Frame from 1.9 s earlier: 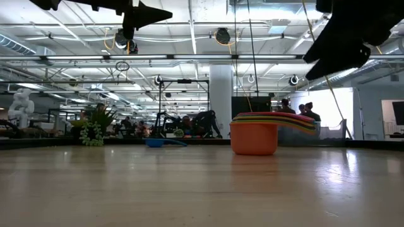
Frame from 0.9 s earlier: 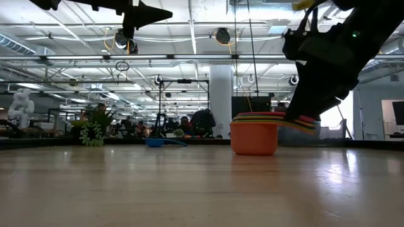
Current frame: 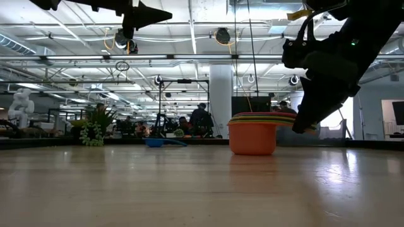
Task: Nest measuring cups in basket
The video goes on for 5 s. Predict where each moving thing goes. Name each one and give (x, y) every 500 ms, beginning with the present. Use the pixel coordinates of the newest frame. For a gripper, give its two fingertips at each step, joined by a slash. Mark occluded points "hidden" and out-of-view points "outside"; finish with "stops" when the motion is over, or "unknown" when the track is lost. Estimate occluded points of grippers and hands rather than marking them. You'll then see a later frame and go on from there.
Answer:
blue measuring cup: (160, 143) (160, 143) (160, 143) (160, 143) (160, 143) (160, 143) (160, 143) (160, 143) (160, 143) (167, 139) (177, 137)
robot's left gripper: (172, 16)/outside (165, 48)/(174, 39) (158, 88)/(168, 87) (149, 112)/(157, 120) (143, 122)/(145, 136) (136, 127)/(137, 141) (137, 128)/(137, 142) (145, 131)/(141, 145) (148, 134)/(144, 147) (148, 141)/(148, 142) (159, 134)/(159, 135)
robot's right gripper: (295, 130)/(299, 130) (294, 95)/(295, 101) (297, 48)/(290, 62) (305, 58)/(295, 68) (305, 60)/(295, 69) (306, 62)/(295, 70) (308, 67)/(295, 73) (308, 67)/(294, 73) (310, 69)/(295, 74) stops

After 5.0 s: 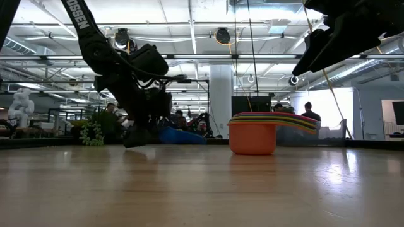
blue measuring cup: (177, 137) (193, 80) (202, 33) (200, 3) (201, 0) (199, 3) (215, 1) (223, 2) (230, 4) stops
robot's left gripper: (159, 134)/(159, 135) (179, 89)/(179, 89) (184, 45)/(184, 45) (186, 27)/(186, 28) (189, 20)/(189, 20) (184, 28)/(184, 28) (196, 25)/(196, 26) (207, 28)/(207, 29) stops
robot's right gripper: (310, 70)/(295, 74) (301, 59)/(290, 64) (311, 12)/(299, 18) outside outside outside outside outside outside outside outside

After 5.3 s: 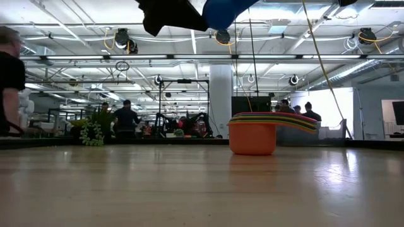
blue measuring cup: (232, 4) (231, 3) (231, 2) (234, 1) (249, 0) (272, 2) (285, 10) (283, 32) (280, 54) (271, 83) (269, 86)
robot's left gripper: (206, 27)/(207, 27) (206, 27)/(206, 27) (206, 25)/(206, 25) (205, 23)/(207, 27) outside/(192, 6) (177, 5)/(185, 8) (178, 9)/(186, 12) (182, 15)/(190, 17) (182, 15)/(190, 17) (185, 19)/(192, 21) (185, 20)/(193, 21)
robot's right gripper: outside outside outside outside outside outside outside (324, 6)/(324, 6) (315, 39)/(315, 39) (300, 64)/(300, 64) (295, 69)/(295, 69)

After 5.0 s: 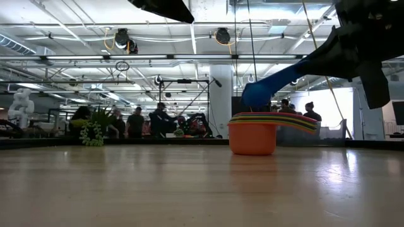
blue measuring cup: (269, 86) (270, 91) (268, 97) (268, 101) (267, 102) (264, 102) (259, 96) (256, 82) (253, 68) (260, 54) (263, 50)
stack of colorful nested measuring cups: (262, 131) (262, 131) (262, 131) (262, 131) (261, 131) (253, 131) (243, 132) (240, 132) (236, 133) stops
robot's left gripper: (185, 20)/(193, 21) (185, 19)/(193, 21) (186, 19)/(193, 21) (186, 21)/(194, 23) (187, 21)/(195, 23) (188, 22)/(195, 23) (190, 26)/(198, 26) (193, 34)/(200, 34) (213, 27)/(218, 22) (291, 58)/(293, 57) (306, 147)/(308, 147)
robot's right gripper: (295, 69)/(295, 69) (296, 73)/(296, 72) (295, 79)/(295, 79) (296, 85)/(295, 78) (299, 93)/(295, 83) (298, 90)/(295, 81) (294, 80)/(294, 79) (292, 74)/(292, 74) (290, 54)/(290, 54) (297, 39)/(297, 39) (302, 35)/(302, 35)

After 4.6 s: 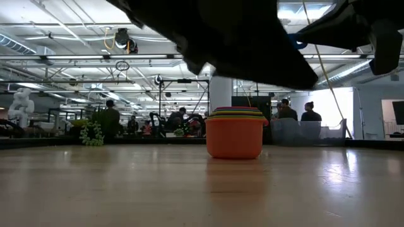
blue measuring cup: (261, 51) (263, 50) (264, 49) (265, 49) (266, 49) (266, 50) (262, 69) (258, 89) (255, 97) (252, 87) (252, 87)
stack of colorful nested measuring cups: (235, 133) (235, 133) (235, 133) (235, 133) (235, 133) (239, 132) (244, 132) (249, 131) stops
robot's left gripper: (311, 80)/(311, 80) (301, 156)/(302, 156) (285, 161)/(288, 163) (268, 158)/(270, 159) (237, 134)/(239, 135) (219, 136)/(221, 137) (211, 135)/(212, 137) (198, 99)/(199, 100) (189, 60)/(190, 60) stops
robot's right gripper: (297, 38)/(297, 38) (304, 34)/(304, 34) (306, 32)/(306, 32) (307, 33)/(307, 33) (307, 34)/(307, 34) (307, 35)/(307, 35) (307, 39)/(307, 39) (298, 70)/(298, 69) (286, 85)/(286, 85) (286, 71)/(286, 71) (286, 72)/(286, 72)

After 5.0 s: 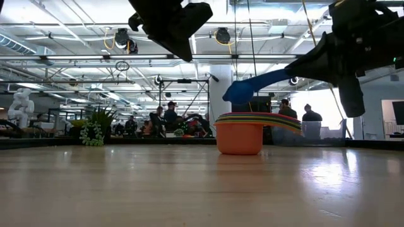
blue measuring cup: (252, 87) (249, 96) (249, 100) (250, 104) (250, 109) (251, 116) stops
robot's left gripper: (188, 60)/(190, 60) (188, 58)/(190, 59) (188, 58)/(190, 59) (188, 59)/(190, 60) (188, 58)/(189, 58) (188, 58)/(189, 59) (216, 63)/(217, 62) (279, 106)/(281, 107) (280, 112)/(282, 113) (275, 122)/(277, 123) (275, 123)/(276, 123)
robot's right gripper: (286, 72)/(286, 72) (283, 80)/(283, 80) (283, 85)/(283, 81) (288, 85)/(288, 76) (291, 102)/(287, 91) (290, 100)/(286, 89) (287, 78)/(286, 73) (282, 109)/(281, 107) (286, 119)/(284, 118) stops

